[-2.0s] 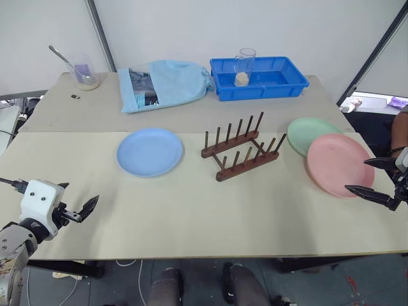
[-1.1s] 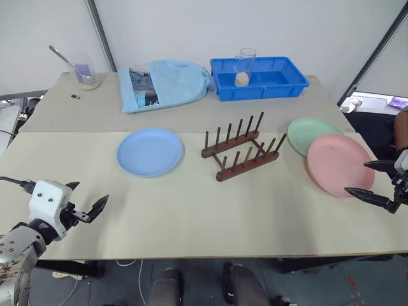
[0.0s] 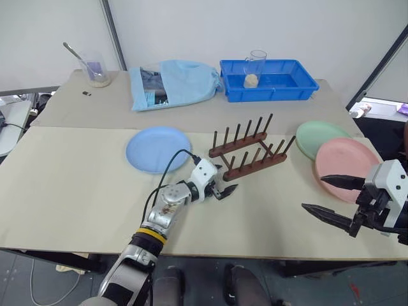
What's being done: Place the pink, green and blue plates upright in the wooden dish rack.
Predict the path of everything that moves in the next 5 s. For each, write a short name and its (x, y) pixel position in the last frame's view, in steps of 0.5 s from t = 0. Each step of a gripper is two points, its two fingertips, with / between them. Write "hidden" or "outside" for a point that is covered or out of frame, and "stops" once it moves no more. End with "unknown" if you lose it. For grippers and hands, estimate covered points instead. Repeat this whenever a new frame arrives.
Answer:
wooden dish rack: (251, 151) (248, 148) (266, 178) (269, 176) (268, 175) (268, 173) (267, 165) (267, 157) stops
left gripper: (222, 166)/(238, 184) (230, 171)/(237, 177) (233, 191)/(238, 201) (235, 192)/(239, 201) (233, 195)/(239, 202) (230, 190)/(236, 196) (231, 180)/(236, 186) (231, 170)/(235, 177) (215, 170)/(220, 184) (222, 152)/(228, 187) (227, 152)/(231, 189)
right gripper: (319, 178)/(301, 204) (321, 183)/(301, 208) (327, 206)/(310, 234) (317, 207)/(304, 226) (306, 205)/(296, 214) (296, 198)/(288, 201) (292, 187)/(284, 190) (288, 177)/(281, 180) (297, 186)/(292, 192) (324, 179)/(315, 183) (320, 180)/(314, 185)

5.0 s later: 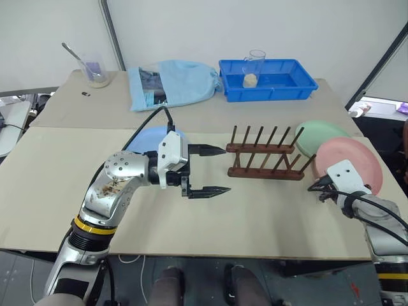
wooden dish rack: (266, 157) (266, 157) (267, 158) (266, 157) (266, 157) (266, 157) (258, 155) stops
pink plate: (349, 168) (367, 143) (324, 95) (315, 115) (313, 125) (310, 137) (300, 133) stops
green plate: (324, 142) (322, 142) (328, 144) (326, 143) (327, 143) (327, 143) (317, 140) (323, 140) (333, 137) (344, 118) (299, 49)
blue plate: (157, 150) (156, 150) (159, 150) (157, 150) (157, 150) (156, 150) (149, 152) stops
left gripper: (227, 152)/(231, 189) (223, 147)/(229, 183) (224, 139)/(230, 176) (226, 141)/(231, 178) (228, 140)/(233, 178) (231, 140)/(236, 178) (236, 147)/(240, 187) (238, 145)/(244, 183) (236, 141)/(243, 180) (225, 139)/(233, 176) (197, 138)/(208, 171)
right gripper: (320, 180)/(314, 185) (342, 162)/(338, 166) (326, 103)/(323, 105) (323, 110)/(321, 112) (335, 102)/(329, 103) (348, 92)/(338, 93) (346, 150)/(326, 171) (315, 153)/(309, 161) (326, 153)/(320, 159) (337, 135)/(331, 140) (302, 64)/(296, 67)

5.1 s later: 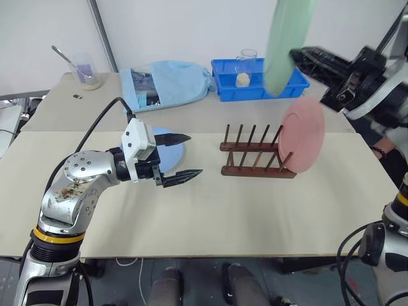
green plate: (290, 35) (270, 97) (272, 105) (274, 113) (275, 123) (272, 133) stops
blue plate: (151, 151) (150, 152) (151, 152) (152, 151) (152, 151) (150, 152) (151, 151) (157, 152) (167, 145) (173, 128) (177, 119)
left gripper: (191, 138)/(203, 170) (201, 141)/(212, 175) (204, 140)/(214, 174) (205, 138)/(216, 172) (206, 136)/(217, 171) (162, 133)/(182, 156) (134, 149)/(151, 152) (136, 165)/(140, 159) (138, 156)/(138, 150) (141, 137)/(142, 131) (142, 128)/(143, 122)
right gripper: (295, 50)/(289, 53) (279, 107)/(275, 110) (281, 111)/(278, 113) (283, 114)/(279, 116) (288, 113)/(280, 118) (300, 101)/(284, 123) (282, 101)/(270, 136) (256, 112)/(250, 149) (233, 121)/(231, 158) (206, 128)/(205, 154) (193, 136)/(190, 142)

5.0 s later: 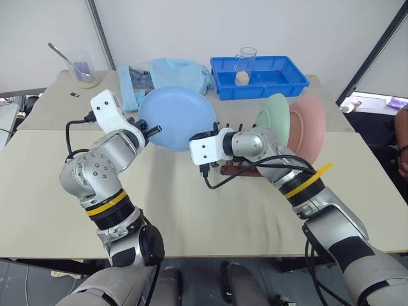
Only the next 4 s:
blue plate: (177, 119) (178, 107) (180, 88) (182, 70) (210, 82) (235, 103) (244, 118) (240, 131) (242, 132)
left gripper: (142, 128)/(143, 122) (144, 128)/(151, 132) (149, 126)/(161, 141) (154, 124)/(172, 150) (169, 128)/(184, 157) (182, 133)/(193, 164) (187, 133)/(198, 164) (187, 131)/(199, 162) (136, 159)/(149, 185)
right gripper: (193, 136)/(190, 142) (195, 128)/(191, 132) (197, 116)/(191, 120) (199, 104)/(191, 109) (218, 109)/(211, 112) (236, 118)/(231, 120) (249, 117)/(238, 120) (262, 105)/(235, 112) (309, 132)/(297, 167)

